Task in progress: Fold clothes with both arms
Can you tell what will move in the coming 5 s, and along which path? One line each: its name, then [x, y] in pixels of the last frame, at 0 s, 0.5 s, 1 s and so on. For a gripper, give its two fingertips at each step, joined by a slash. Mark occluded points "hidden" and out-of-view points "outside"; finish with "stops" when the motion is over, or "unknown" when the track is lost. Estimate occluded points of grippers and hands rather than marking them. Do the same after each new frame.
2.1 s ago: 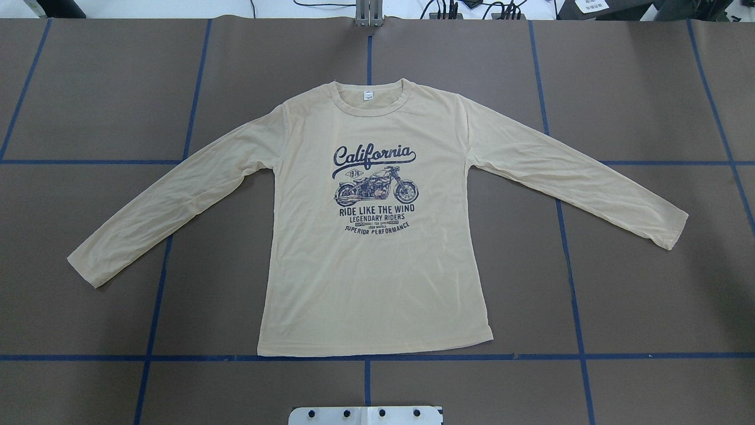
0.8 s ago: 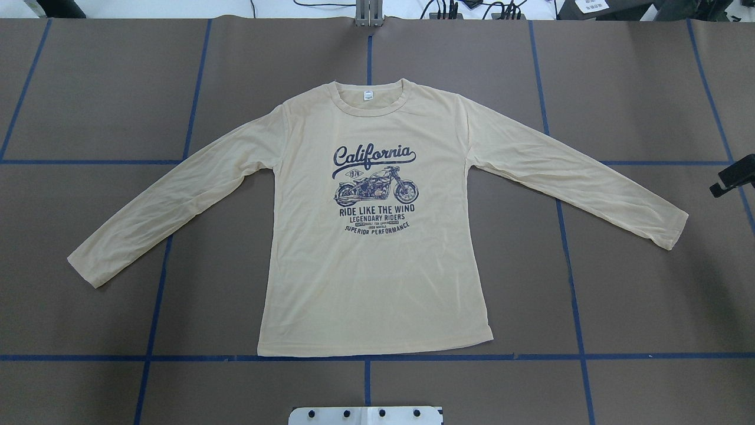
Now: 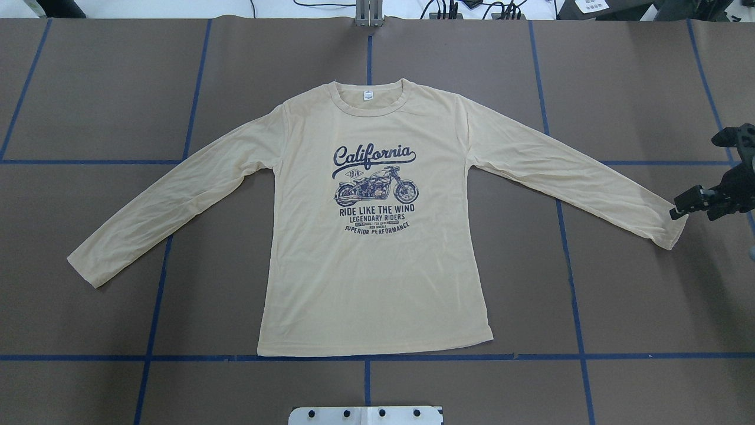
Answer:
cream long-sleeve shirt: [373, 216] [373, 216] [373, 216] [373, 216] [373, 216] [373, 216] [364, 216] [355, 217] [350, 219] stops
robot's right gripper: [674, 216]/[709, 216] [669, 215]/[702, 216] [668, 215]/[701, 216] [668, 214]/[696, 215] [678, 214]/[679, 214] [661, 197]/[662, 197] [561, 157]/[561, 157] [444, 126]/[445, 126] [354, 102]/[355, 103] [292, 118]/[292, 119] [278, 138]/[278, 138]

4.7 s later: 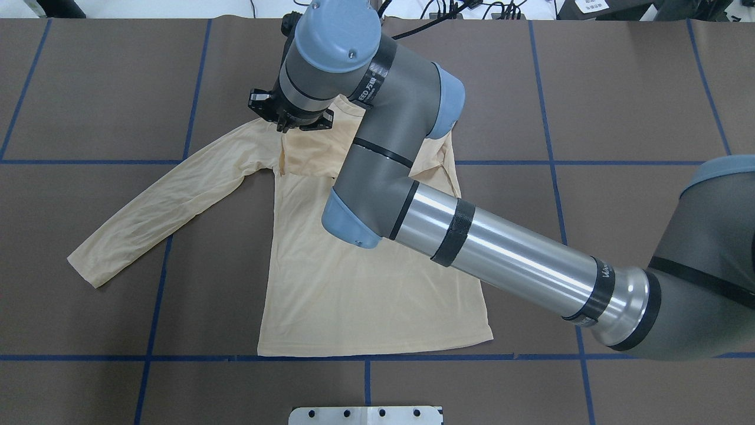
robot's left gripper: outside outside outside outside/[8, 217] [25, 230]/[60, 238] [48, 247]/[77, 254] [61, 254]/[78, 258] [61, 253]/[79, 257] stops
robot's right gripper: [282, 130]/[283, 131] [271, 138]/[273, 139] [240, 125]/[280, 134] [297, 120]/[343, 136] [393, 124]/[434, 136] [429, 129]/[470, 141] [436, 132]/[477, 144] stops

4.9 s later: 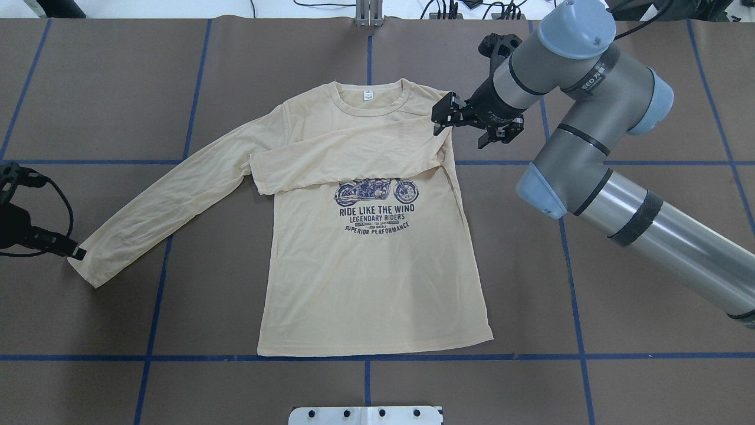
cream long-sleeve shirt: [346, 220] [346, 220] [346, 220] [348, 220] [355, 220] [364, 220] [367, 221] stops
robot's left gripper: [67, 252]/[84, 255] [69, 254]/[83, 257] [76, 256]/[76, 256] [92, 244]/[92, 244] [182, 182]/[182, 182] [290, 134]/[290, 134] [389, 118]/[389, 118] [432, 134]/[432, 134] [446, 158]/[446, 158] [453, 169]/[455, 168] [439, 171]/[471, 163]
robot's right gripper: [437, 133]/[477, 145] [436, 133]/[477, 145] [436, 133]/[476, 145] [436, 132]/[477, 144] [482, 126]/[521, 139] [544, 119]/[584, 132] [559, 118]/[599, 130] stops

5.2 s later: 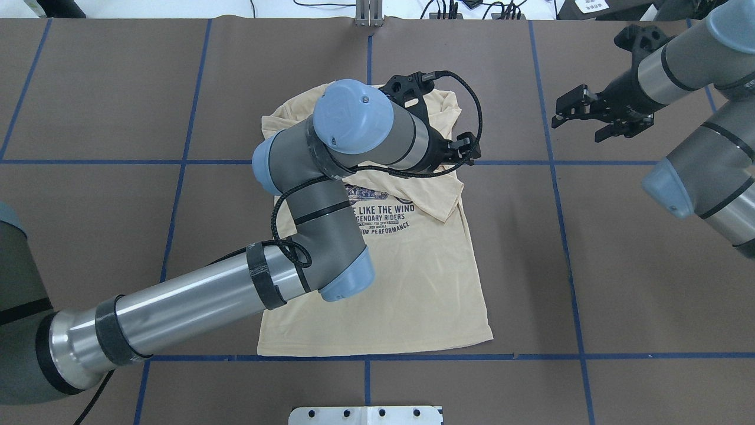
robot's left gripper: [430, 171]/[466, 161] [359, 174]/[392, 164] [329, 173]/[361, 164] [327, 173]/[360, 165] [327, 173]/[359, 165] [326, 173]/[359, 164] [326, 173]/[359, 164] [326, 173]/[359, 164] [326, 174]/[359, 165] [323, 176]/[355, 167] [292, 206]/[323, 195]
robot's right gripper: [551, 127]/[590, 140] [484, 171]/[522, 193] [459, 247]/[494, 274] [466, 287]/[500, 314] [472, 313]/[505, 338] [473, 321]/[504, 344] [475, 323]/[500, 343] [474, 326]/[497, 343] [478, 329]/[491, 340] [486, 334]/[486, 334] [492, 342]/[492, 342]

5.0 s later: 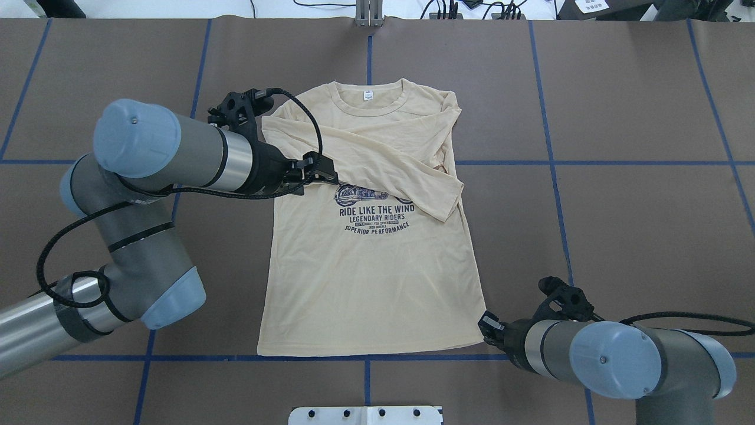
cream long-sleeve shirt: [372, 222] [374, 228] [374, 229] [374, 229] [374, 229] [374, 229] [372, 216] [371, 203] [369, 190] [370, 177] [369, 175]
robot's left gripper: [291, 208]/[322, 197] [251, 301]/[288, 287] [251, 349]/[280, 337] [254, 353]/[280, 343] [255, 352]/[277, 344] [267, 350]/[267, 349] [259, 373]/[260, 373] [259, 311]/[260, 310] [252, 198]/[253, 198] [251, 153]/[252, 153] [260, 128]/[261, 128]
robot's right gripper: [493, 342]/[493, 342] [495, 358]/[495, 358] [496, 360]/[496, 360] [496, 360]/[496, 360] [496, 360]/[496, 360] [496, 360]/[496, 360] [505, 365]/[505, 365] [506, 335]/[506, 335] [486, 201]/[486, 201] [491, 128]/[491, 128] [471, 106]/[471, 106]

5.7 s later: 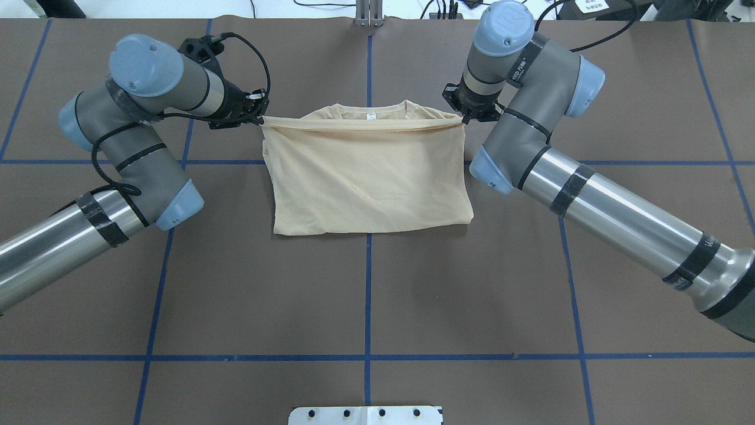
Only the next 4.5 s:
cream long-sleeve shirt: [368, 171] [369, 172] [369, 172] [369, 172] [369, 172] [369, 172] [369, 172] [373, 176] [385, 186] [410, 224]
robot's right gripper: [466, 121]/[466, 121] [455, 113]/[463, 117] [440, 102]/[462, 113] [452, 129]/[484, 152] [468, 180]/[495, 209] [459, 198]/[478, 226] [460, 204]/[477, 230] [464, 213]/[470, 222] [469, 218]/[470, 219] [486, 320]/[487, 321]

